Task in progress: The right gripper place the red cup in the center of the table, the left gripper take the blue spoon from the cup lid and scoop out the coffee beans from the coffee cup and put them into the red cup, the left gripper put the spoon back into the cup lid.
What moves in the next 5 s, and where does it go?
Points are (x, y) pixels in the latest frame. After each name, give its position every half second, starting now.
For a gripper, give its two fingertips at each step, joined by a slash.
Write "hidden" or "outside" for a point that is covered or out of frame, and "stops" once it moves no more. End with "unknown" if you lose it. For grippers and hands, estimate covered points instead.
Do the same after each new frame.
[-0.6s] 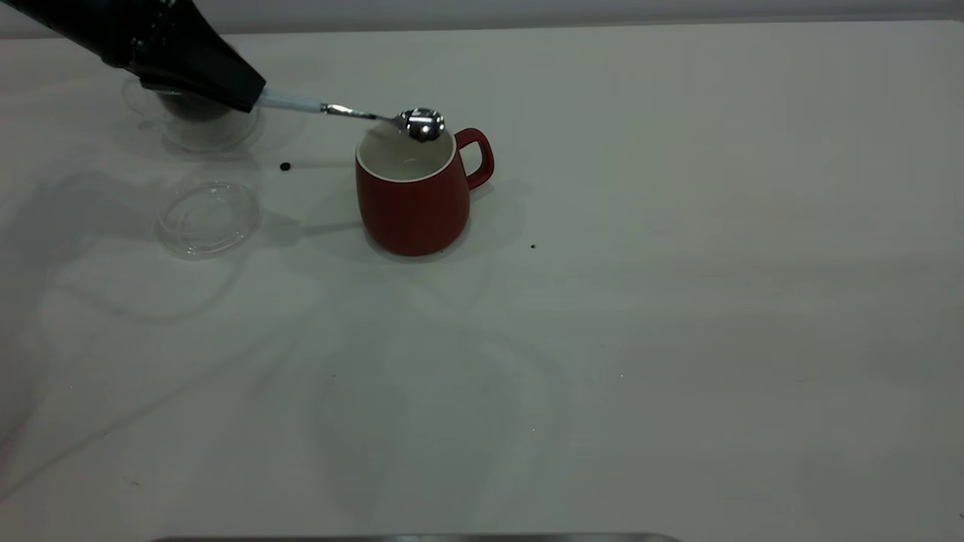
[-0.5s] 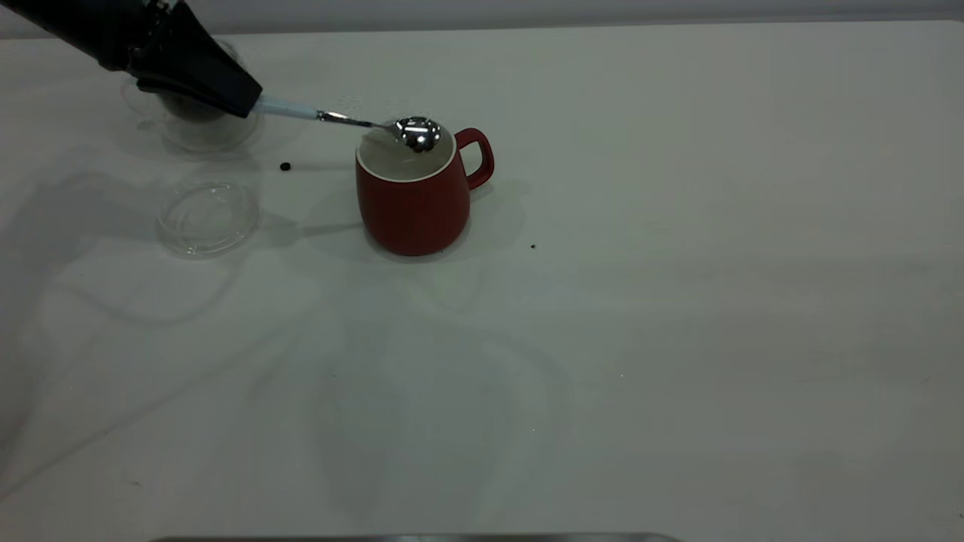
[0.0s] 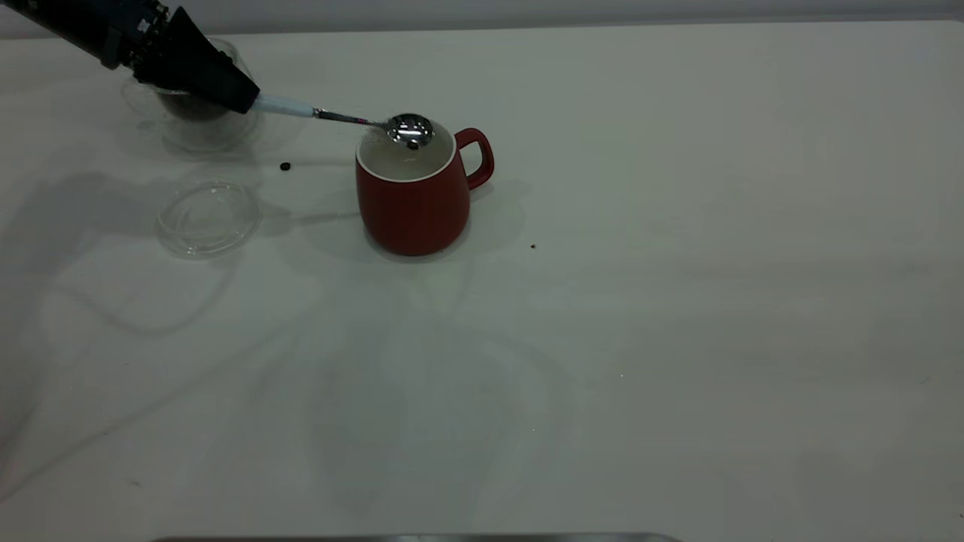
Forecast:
blue-handled metal spoon: (343, 119) (368, 74) (393, 30) (407, 4) hidden (108, 63) (86, 87) (116, 151) (157, 199) (177, 215) (179, 218)
left black gripper: (259, 90)/(246, 113) outside outside outside outside outside outside (65, 184)/(57, 208) (89, 205)/(83, 228) (120, 230)/(116, 253) (130, 229)/(126, 260)

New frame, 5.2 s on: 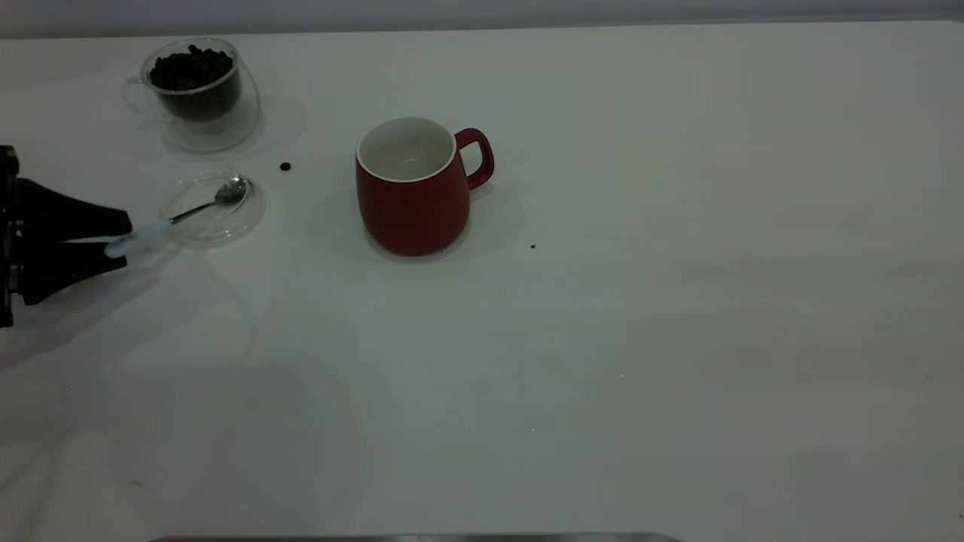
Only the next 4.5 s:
left black gripper: (131, 223)/(127, 260) (114, 206)/(110, 254) outside outside outside outside outside outside outside outside

